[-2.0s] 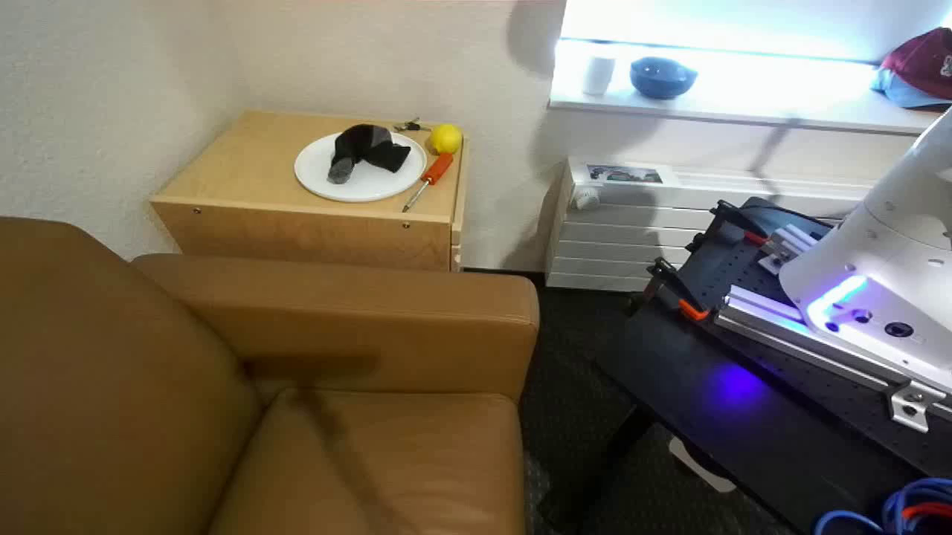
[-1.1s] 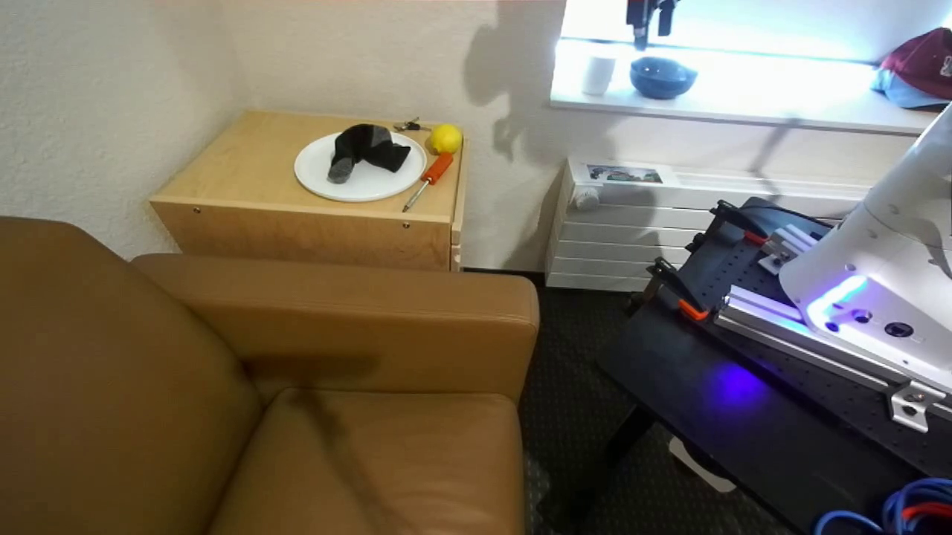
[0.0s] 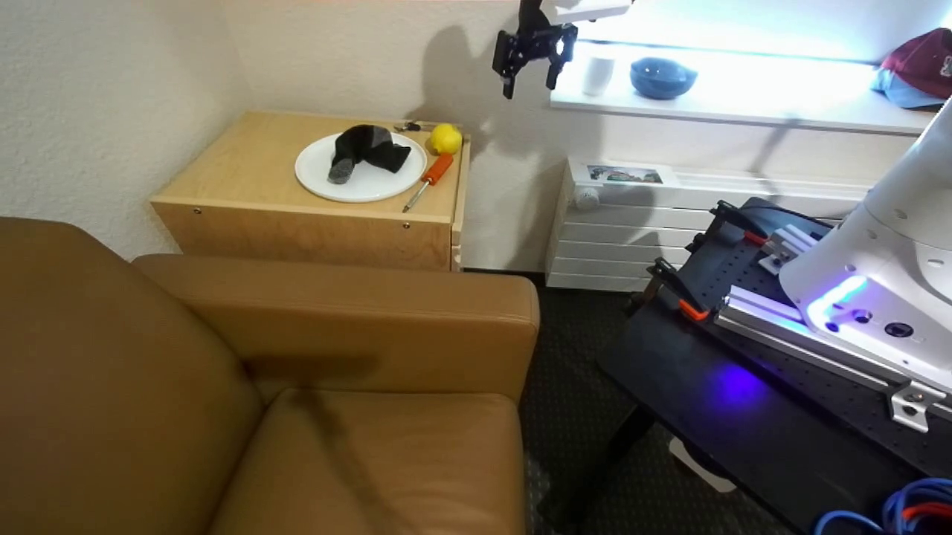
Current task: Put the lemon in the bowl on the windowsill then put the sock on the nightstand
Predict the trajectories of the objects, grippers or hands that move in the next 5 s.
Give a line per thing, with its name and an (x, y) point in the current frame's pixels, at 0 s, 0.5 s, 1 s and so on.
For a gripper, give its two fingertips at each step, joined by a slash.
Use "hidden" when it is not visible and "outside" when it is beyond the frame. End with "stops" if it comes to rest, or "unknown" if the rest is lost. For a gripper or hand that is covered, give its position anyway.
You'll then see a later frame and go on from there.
yellow lemon: (445, 138) (445, 138) (445, 138) (445, 138) (445, 138) (445, 138) (460, 124) (482, 103) (504, 82) (594, 71) (659, 63)
gripper: (546, 86)/(508, 95) (517, 95)/(474, 89) (493, 109)/(450, 95) (480, 125)/(443, 107) (468, 133)/(436, 113) (460, 143)/(430, 123) (456, 149)/(434, 136) (464, 138)/(442, 127) (518, 89)/(493, 80) (603, 79)/(581, 69) (675, 73)/(657, 63)

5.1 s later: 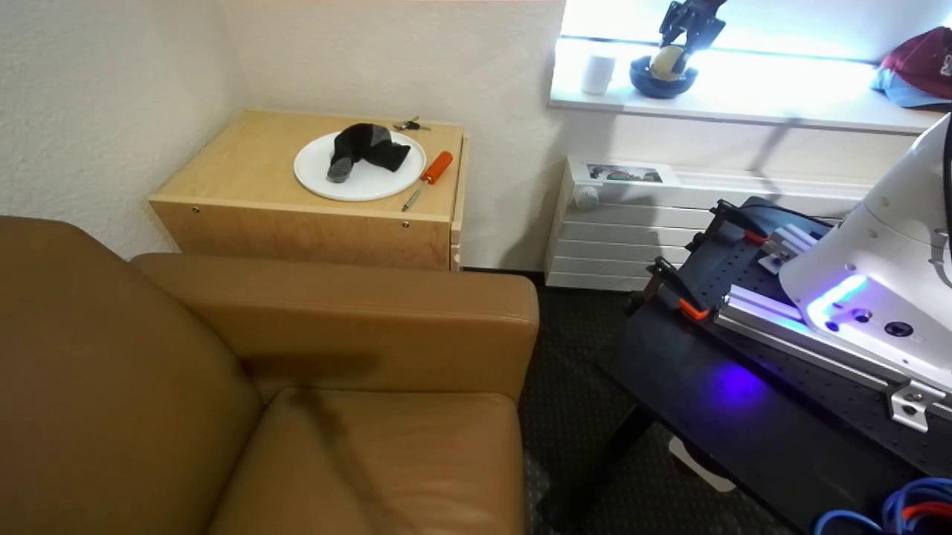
gripper: (675, 72)/(658, 62) (661, 59)/(653, 46) (664, 50)/(668, 36) (650, 72)/(662, 60) (651, 77)/(667, 67) (650, 60)/(674, 50) outside outside (683, 2)/outside (632, 47)/(618, 44) (571, 84)/(547, 74)

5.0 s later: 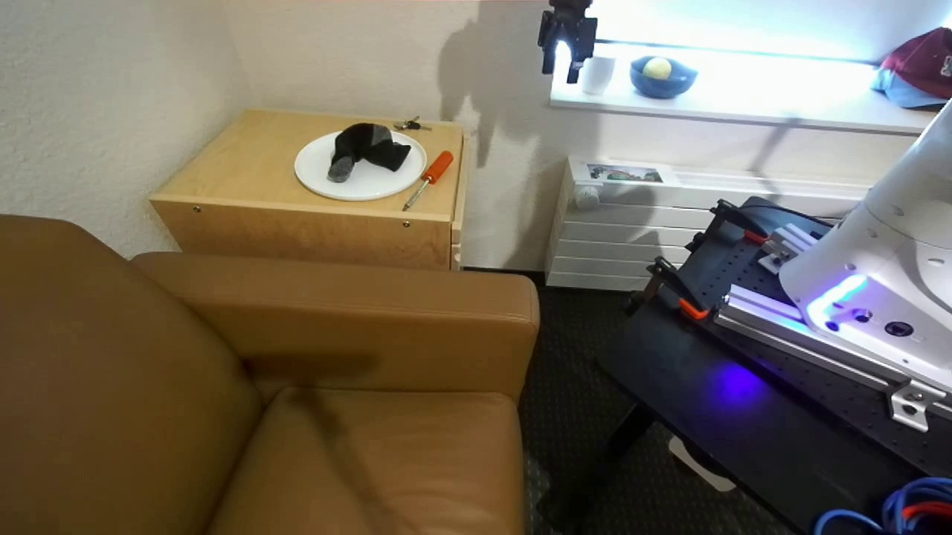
gripper: (571, 84)/(547, 74) (547, 108)/(517, 100) (439, 149)/(407, 129) (410, 136)/(385, 107) (381, 150)/(362, 117) (354, 147)/(342, 121) (360, 146)/(357, 137) (357, 126)/(357, 126) (361, 99)/(360, 96) (377, 130)/(374, 120) (377, 154)/(367, 130)

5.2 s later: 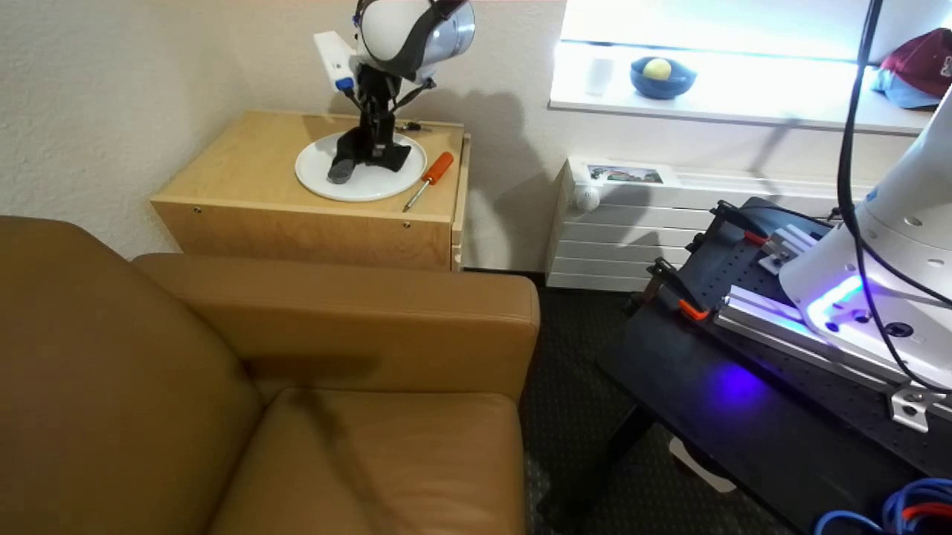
black and gray sock: (366, 152) (366, 152) (365, 152) (364, 154) (361, 147) (363, 103) (390, 69) (433, 92) (456, 107) (444, 97) (432, 94)
gripper: (376, 154)/(364, 126) (383, 148)/(370, 118) (376, 149)/(370, 129) (373, 144)/(372, 139) (372, 142)/(372, 141) (357, 74)/(357, 73) (406, 29)/(406, 28) (455, 55)/(455, 54) (463, 84)/(464, 84) (453, 71)/(454, 70) (440, 60)/(440, 59)

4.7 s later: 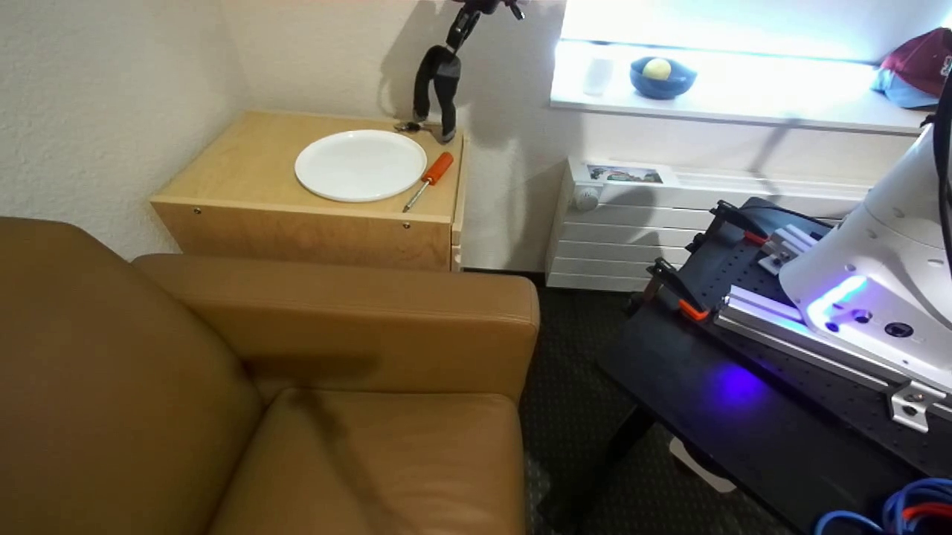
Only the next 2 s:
black and gray sock: (436, 86) (429, 102) (427, 120) (430, 126) (436, 128)
gripper: (446, 60)/(447, 59) (434, 76)/(434, 75) (436, 109)/(437, 108) (440, 122)/(442, 120) (444, 99)/(452, 88)

